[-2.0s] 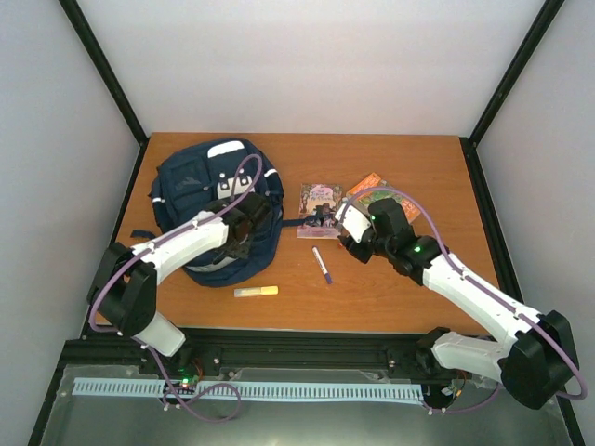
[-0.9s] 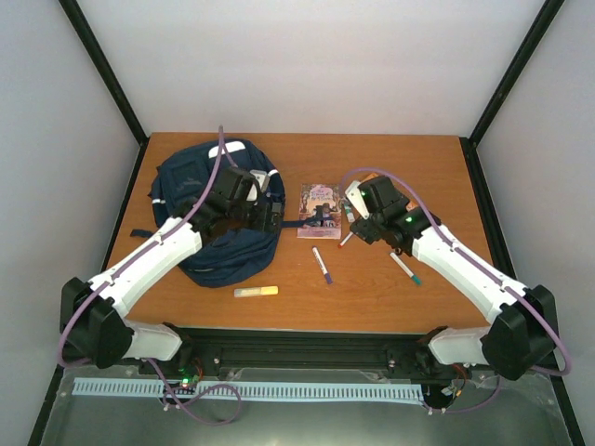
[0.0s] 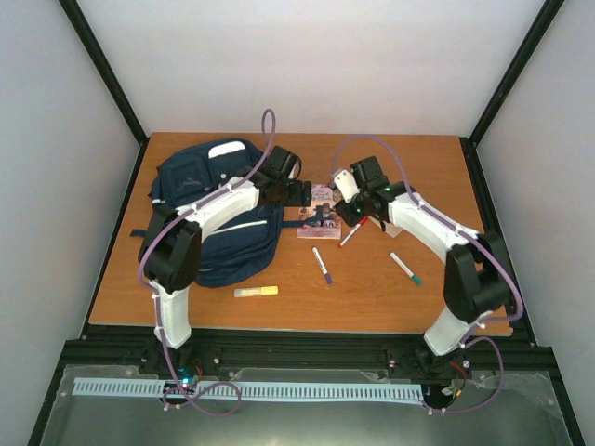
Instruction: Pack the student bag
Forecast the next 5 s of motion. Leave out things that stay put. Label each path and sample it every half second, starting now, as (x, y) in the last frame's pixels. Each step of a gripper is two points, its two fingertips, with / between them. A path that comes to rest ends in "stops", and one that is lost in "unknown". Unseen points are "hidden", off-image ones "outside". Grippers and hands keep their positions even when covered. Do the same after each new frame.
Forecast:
pink illustrated book: (320, 211) (320, 211) (320, 211) (318, 214) (317, 222) (314, 224) (313, 224) (313, 223) (313, 220) (314, 216) (314, 213)
robot's left gripper: (281, 197)/(309, 197) (290, 206)/(311, 201) (290, 208)/(310, 202) (295, 215)/(313, 209) (297, 233)/(312, 225) (289, 225)/(304, 217) (283, 232)/(301, 224) (290, 228)/(306, 220) (297, 222)/(308, 214) (300, 216)/(312, 207) (306, 201)/(320, 192)
robot's right gripper: (338, 213)/(349, 203) (327, 216)/(333, 213) (333, 221)/(338, 218) (333, 226)/(346, 219) (327, 230)/(338, 225) (325, 231)/(334, 227) (332, 228)/(335, 227) stops

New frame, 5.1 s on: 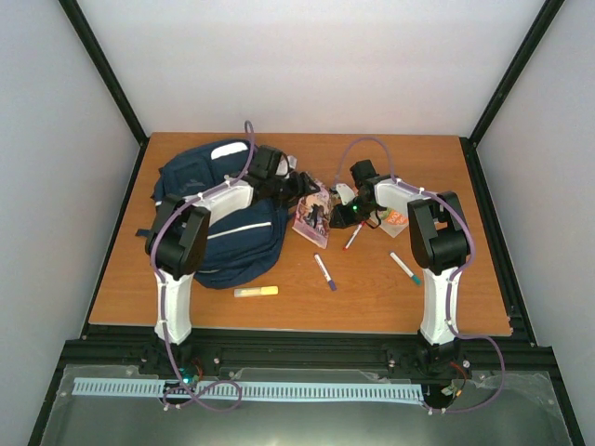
pink illustrated book: (314, 212) (313, 213) (312, 214) (310, 204) (309, 188) (309, 185) (312, 189) (316, 191) (317, 191) (318, 193) (326, 211)
robot's left gripper: (306, 200)/(320, 190) (301, 214)/(313, 208) (299, 225)/(303, 223) (299, 220)/(300, 219) (294, 204)/(294, 203) (290, 212)/(291, 212) (290, 214)/(290, 214) (292, 213)/(292, 213) (293, 212)/(294, 212) (292, 211)/(294, 213) (263, 197)/(285, 202)
robot's right gripper: (331, 227)/(335, 226) (331, 227)/(335, 226) (331, 227)/(335, 226) (332, 227)/(336, 226) (347, 205)/(361, 201) (344, 207)/(362, 192) (336, 213)/(339, 198) (332, 215)/(326, 199) (330, 210)/(329, 202) (330, 198)/(331, 198) (340, 223)/(340, 222)

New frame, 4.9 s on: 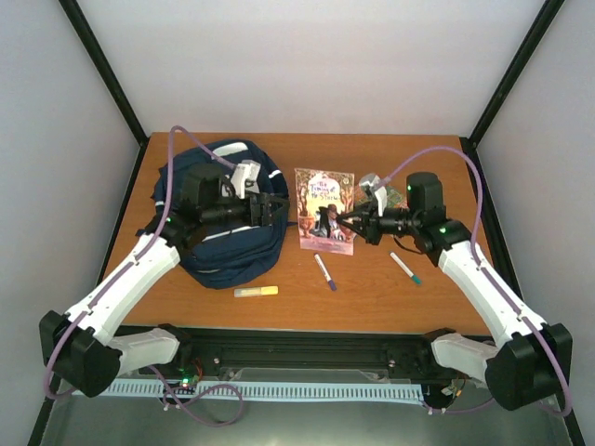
pink illustrated book: (325, 211) (332, 214) (337, 213) (337, 213) (337, 214) (336, 215) (336, 215) (341, 198) (326, 219) (308, 253) (281, 260)
robot's left gripper: (273, 201)/(290, 205) (234, 216)/(265, 226) (241, 237)/(270, 257) (248, 249)/(262, 262) (249, 248)/(257, 256) (252, 251)/(259, 257) (252, 253)/(255, 256) (258, 226)/(258, 227) (259, 202)/(259, 203) (259, 195)/(260, 196) (251, 196)/(252, 196)
robot's right gripper: (338, 218)/(338, 217) (345, 221)/(346, 220) (349, 220)/(350, 219) (349, 220)/(350, 219) (349, 220)/(349, 219) (349, 221)/(349, 220) (349, 221)/(349, 220) (353, 208)/(354, 207) (340, 218)/(340, 218) (315, 256)/(316, 256) (291, 257)/(291, 257)

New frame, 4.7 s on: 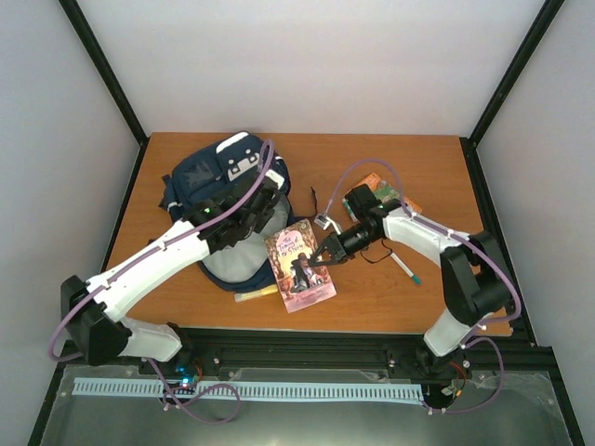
pink illustrated book: (300, 266) (266, 256) (252, 242) (249, 233) (247, 234) (245, 234) (245, 227) hidden hidden hidden hidden
robot's left gripper: (254, 197)/(255, 198) (250, 195)/(251, 195) (247, 193)/(248, 193) (245, 194)/(246, 194) (242, 194)/(244, 194) (243, 195)/(244, 195) (243, 195)/(244, 196) (244, 196)/(245, 196) (247, 197)/(248, 197) (269, 205)/(269, 205) (274, 238)/(281, 242)
robot's right gripper: (309, 264)/(310, 264) (276, 253)/(276, 253) (264, 242)/(265, 242) (264, 237)/(271, 237) (287, 251)/(294, 244) (268, 267)/(268, 253) (260, 263)/(258, 251) (250, 229)/(250, 221) (263, 241)/(263, 230) (320, 278)/(322, 266) (388, 235)/(398, 226)

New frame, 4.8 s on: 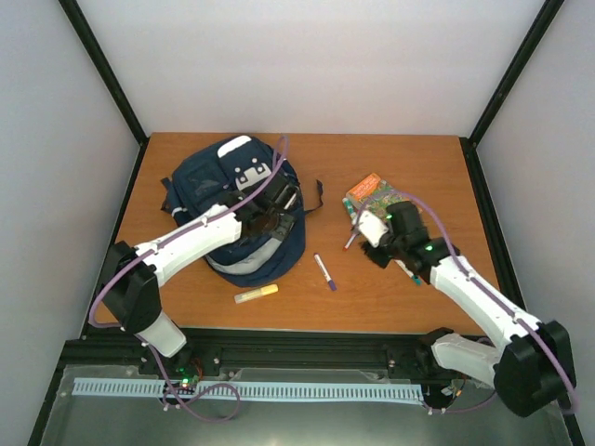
robot's left gripper: (277, 221)/(279, 222) (269, 248)/(286, 255) (276, 238)/(295, 245) (279, 242)/(298, 249) (281, 244)/(299, 251) (282, 246)/(300, 253) (291, 242)/(309, 249) (318, 227)/(337, 233) (343, 186)/(363, 190) (338, 197)/(356, 201) (344, 208)/(360, 212)
robot's right gripper: (360, 244)/(367, 234) (392, 233)/(404, 224) (389, 228)/(398, 221) (398, 230)/(399, 229) (436, 216)/(446, 210) (418, 186)/(434, 186) (407, 205)/(419, 206) (394, 189)/(402, 187) (385, 188)/(400, 185) (387, 216)/(403, 217) (381, 220)/(395, 223)

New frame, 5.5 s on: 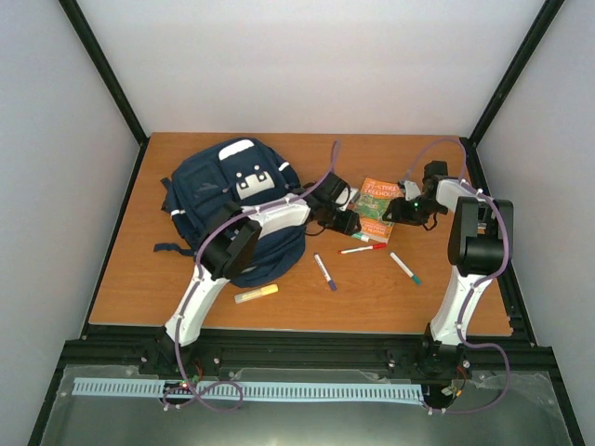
orange and green book: (377, 210) (372, 213) (371, 213) (370, 213) (370, 213) (372, 213) (375, 214) (377, 213) (377, 209) (370, 203) (354, 203)
robot's left gripper: (347, 227)/(361, 231) (339, 240)/(352, 245) (327, 218)/(353, 226) (335, 200)/(358, 200) (337, 211)/(358, 208) (348, 216)/(367, 208) (357, 219)/(370, 208) (362, 218)/(370, 210) (364, 215)/(368, 211) (362, 198)/(365, 195) (328, 204)/(333, 202)
robot's right gripper: (382, 219)/(395, 221) (381, 222)/(390, 223) (388, 212)/(400, 214) (389, 211)/(397, 214) (390, 213)/(393, 214) (390, 213)/(393, 214) (392, 212)/(394, 213) (392, 211)/(395, 212) (393, 211)/(400, 214) (404, 215)/(412, 219) (373, 208)/(383, 207)

